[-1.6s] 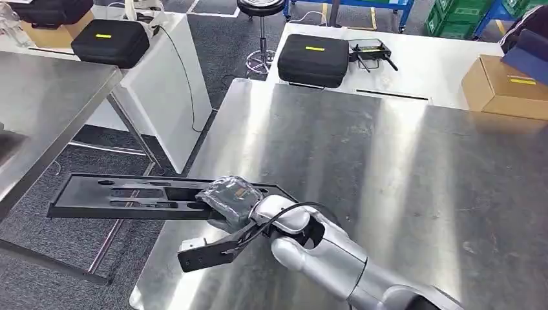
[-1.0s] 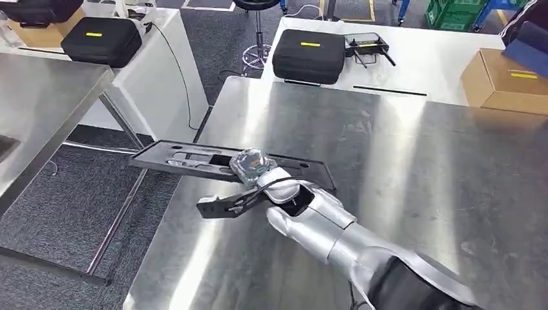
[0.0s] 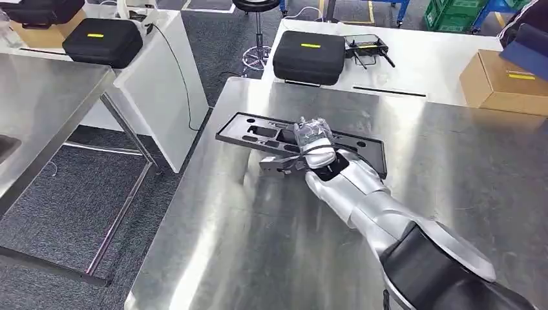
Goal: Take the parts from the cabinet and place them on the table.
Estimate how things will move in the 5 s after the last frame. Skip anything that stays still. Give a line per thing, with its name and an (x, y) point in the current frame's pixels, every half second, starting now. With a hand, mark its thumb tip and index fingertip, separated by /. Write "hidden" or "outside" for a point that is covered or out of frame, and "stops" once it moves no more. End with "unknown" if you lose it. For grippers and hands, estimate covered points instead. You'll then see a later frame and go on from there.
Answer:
long black plastic panel with cutouts: (301, 144) (302, 144) (302, 145) (302, 146) (293, 145) (266, 131) (266, 121) (264, 112) (265, 101) (265, 87) (266, 71)
five-fingered robot hand: (299, 147)/(297, 126) (287, 155)/(274, 117) (275, 163)/(251, 108) (264, 170)/(229, 99) (273, 189)/(235, 118) (267, 194)/(234, 122) (270, 196)/(237, 126) (271, 198)/(237, 129) (276, 203)/(241, 129) (280, 203)/(245, 130) (282, 200)/(247, 130)

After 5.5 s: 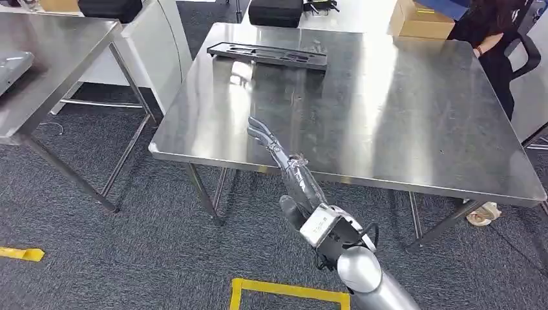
long black plastic panel with cutouts: (267, 56) (263, 47) (259, 39) (220, 40) (172, 42) (121, 52) (71, 62) (25, 75) (4, 92) hidden hidden
five-fingered robot hand: (283, 198)/(248, 130) (288, 201)/(254, 135) (294, 203)/(259, 139) outside outside outside outside outside outside outside outside

